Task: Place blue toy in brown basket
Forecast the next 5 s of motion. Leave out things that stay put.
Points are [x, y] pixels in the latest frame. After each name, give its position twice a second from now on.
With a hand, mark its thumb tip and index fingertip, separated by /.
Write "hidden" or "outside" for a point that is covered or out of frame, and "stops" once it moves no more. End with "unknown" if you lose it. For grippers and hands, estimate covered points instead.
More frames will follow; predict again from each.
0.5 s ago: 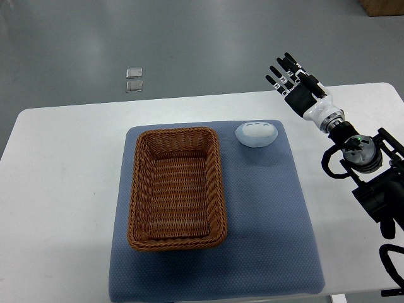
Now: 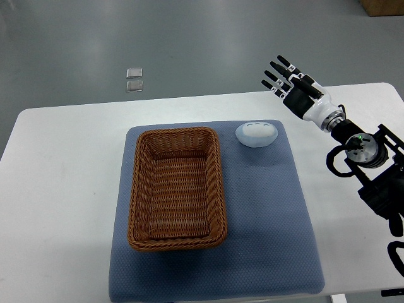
pale blue oval toy: [256, 134] [256, 134] [256, 134] [256, 138] [256, 142] [219, 154] [181, 166] [164, 177] [173, 184] stops
five-fingered robot hand: [294, 80]/[279, 57] [279, 104]/[260, 79] [264, 128]/[241, 100] [260, 139]/[243, 115] [256, 149]/[244, 129] [218, 159]/[206, 140] [180, 170]/[168, 151] [164, 182]/[151, 163] [169, 189]/[149, 164] [174, 140]/[158, 106] [196, 62]/[196, 30]

